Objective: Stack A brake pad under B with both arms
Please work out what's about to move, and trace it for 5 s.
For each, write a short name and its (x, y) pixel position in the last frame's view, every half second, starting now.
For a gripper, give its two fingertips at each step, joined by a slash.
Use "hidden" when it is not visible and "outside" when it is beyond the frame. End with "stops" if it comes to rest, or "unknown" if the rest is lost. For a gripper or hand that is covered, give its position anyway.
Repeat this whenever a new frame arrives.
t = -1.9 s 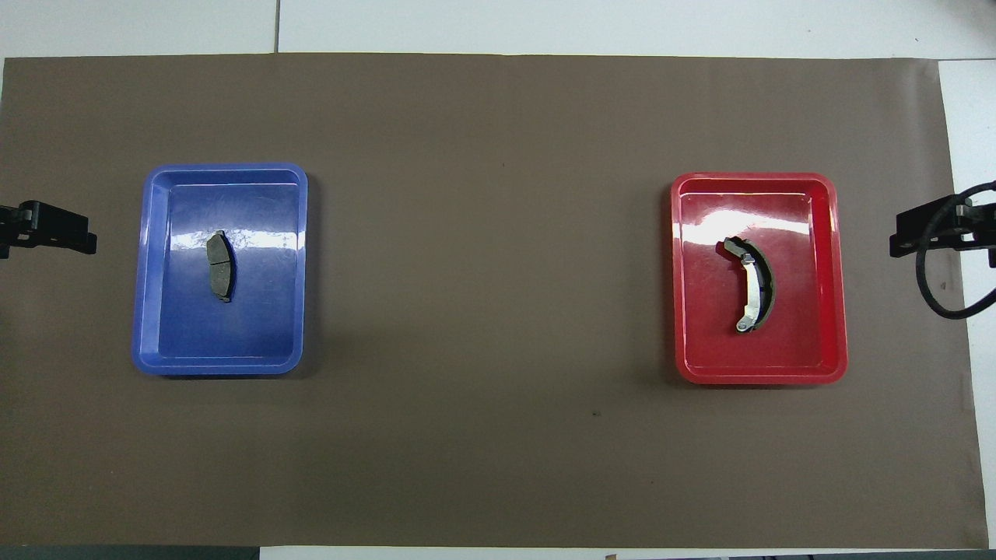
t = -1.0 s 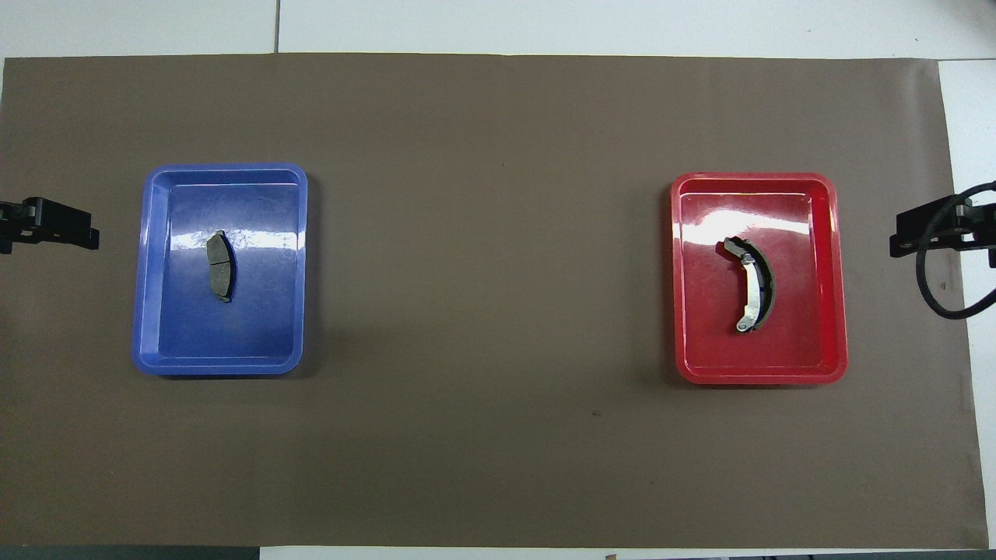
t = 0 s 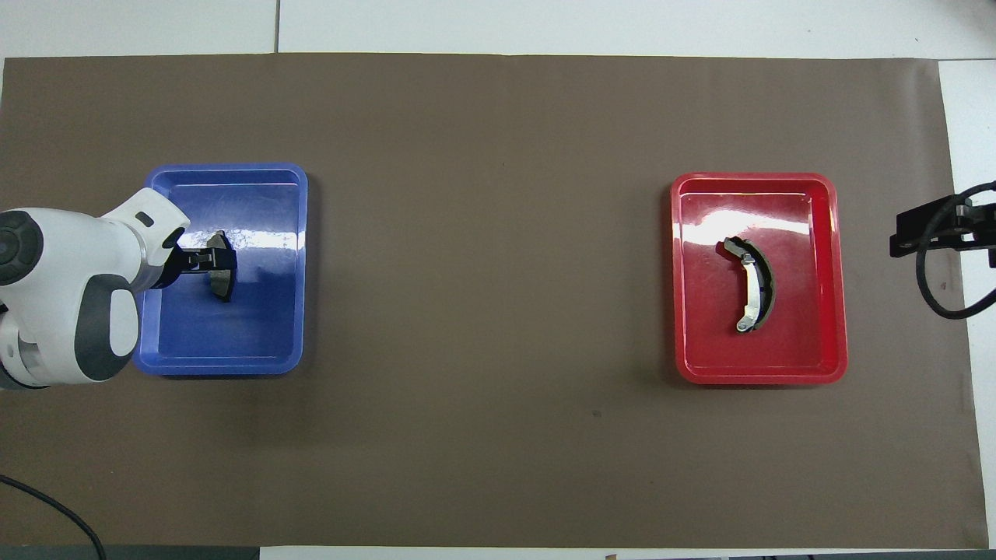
small grey brake pad: (221, 266) (221, 266) (221, 266) (221, 266) (220, 267) (307, 261) hidden (475, 270) (479, 274) hidden (479, 274)
robot's left gripper: (229, 257)/(174, 262) (240, 262)/(189, 268) (244, 273)/(193, 281) (232, 276)/(207, 279) (228, 280)/(205, 283) (313, 264)/(289, 266) (438, 281)/(415, 281) (484, 281)/(462, 281) (488, 284)/(466, 284) (502, 273)/(449, 274) (419, 251)/(361, 254)
robot's right gripper: (994, 255)/(900, 246) (994, 255)/(900, 246) (994, 255)/(900, 246) (994, 255)/(900, 246) (994, 255)/(900, 246) (994, 255)/(900, 246) (994, 256)/(900, 246) (994, 256)/(900, 246) (992, 257)/(899, 247) (991, 253)/(898, 243) (908, 240)/(831, 232)

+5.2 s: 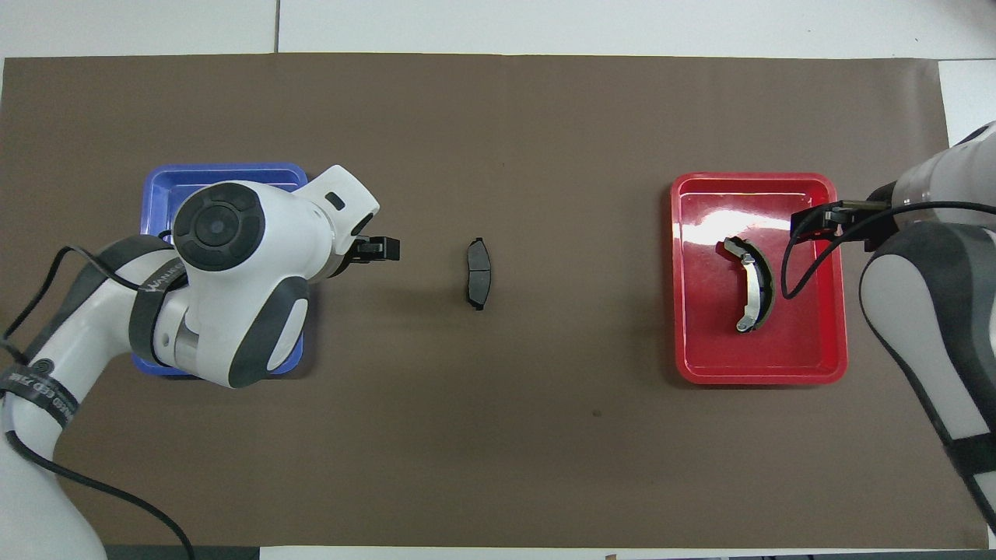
curved brake shoe: (752, 285) (752, 285) (752, 285) (752, 285) (752, 285) (752, 285) (730, 272) (643, 248) (530, 249) (501, 257) (491, 267)
robot's left gripper: (375, 245)/(315, 246) (251, 230)/(184, 237) (130, 235)/(53, 237) (76, 256)/outside stops
robot's right gripper: (867, 241)/(798, 234) (808, 269)/(750, 265) (794, 280)/(739, 283) (791, 283)/(738, 286) (783, 282)/(739, 284) (770, 283)/(745, 284) (761, 270)/(735, 273) (662, 246)/(635, 248) (537, 248)/(511, 246) (516, 254)/(491, 254) (513, 263)/(489, 263)

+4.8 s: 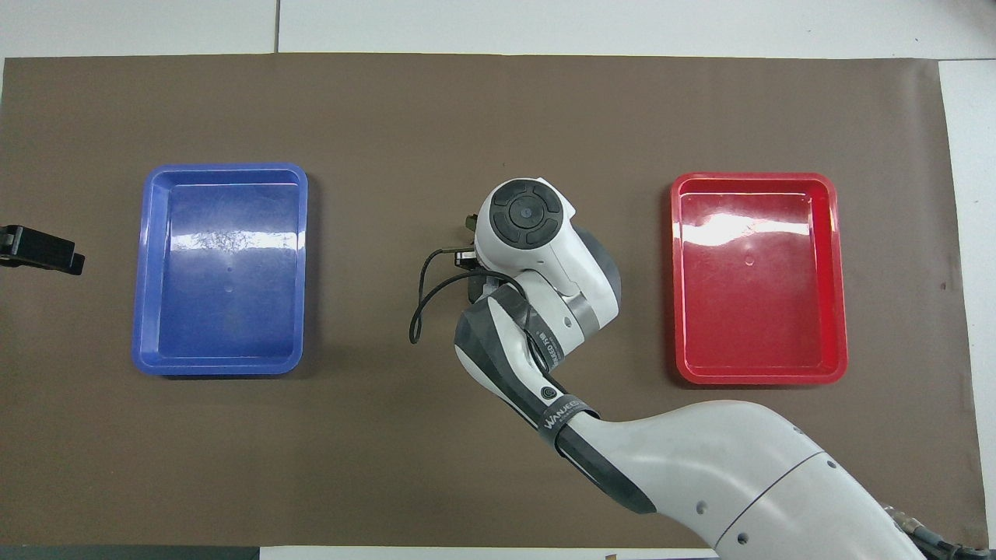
robot's right gripper: (513, 262)/(488, 262) (514, 266)/(490, 266) (508, 268)/(484, 269) (511, 269)/(480, 270) (533, 250)/(478, 249) (715, 168)/(649, 160) (879, 195)/(796, 188) (964, 245)/(873, 230) (971, 252)/(881, 235) (965, 252)/(875, 236) (951, 254)/(861, 241)

